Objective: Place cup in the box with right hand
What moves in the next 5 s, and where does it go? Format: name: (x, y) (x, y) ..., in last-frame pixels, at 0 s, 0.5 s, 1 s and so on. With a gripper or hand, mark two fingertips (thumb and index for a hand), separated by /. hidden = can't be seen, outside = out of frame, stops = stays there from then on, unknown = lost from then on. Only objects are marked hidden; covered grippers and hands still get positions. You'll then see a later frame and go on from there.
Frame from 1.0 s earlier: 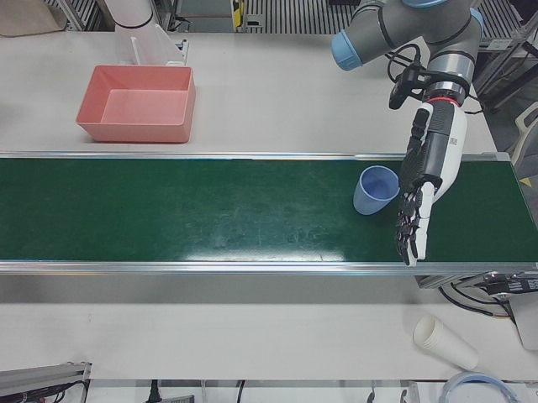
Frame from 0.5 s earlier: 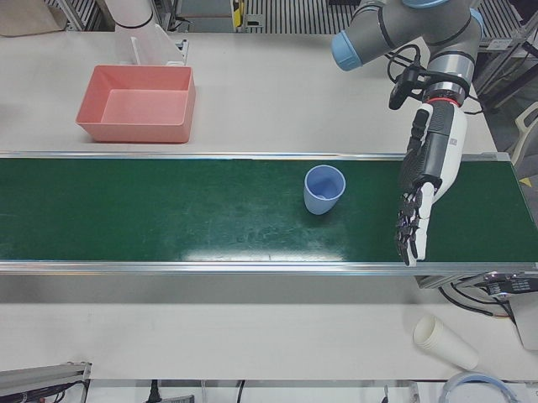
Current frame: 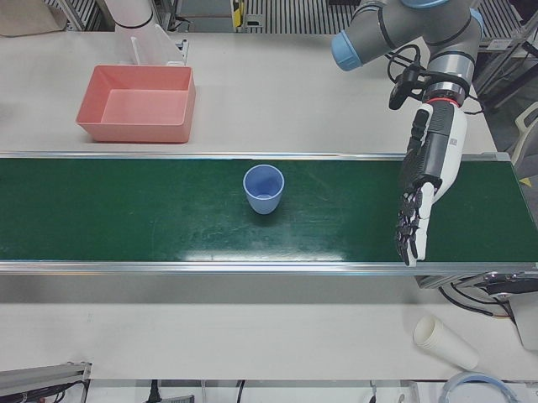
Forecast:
blue plastic cup: (263, 189) (206, 189) (150, 188) (88, 188) (42, 187) hidden hidden hidden hidden hidden hidden
reacher claw gripper: (372, 382)/(403, 394) (369, 371)/(402, 381) (367, 359)/(400, 368) (355, 333)/(405, 344) (346, 313)/(409, 326) stops

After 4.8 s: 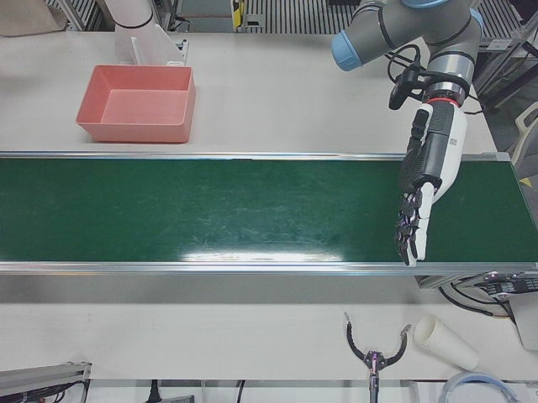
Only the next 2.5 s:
blue plastic cup: hidden (82, 60) (105, 83) (133, 110) (143, 116) (154, 122)
left robot hand: outside (86, 38)/(94, 71) (95, 33)/(100, 75) (103, 29)/(105, 80) outside outside

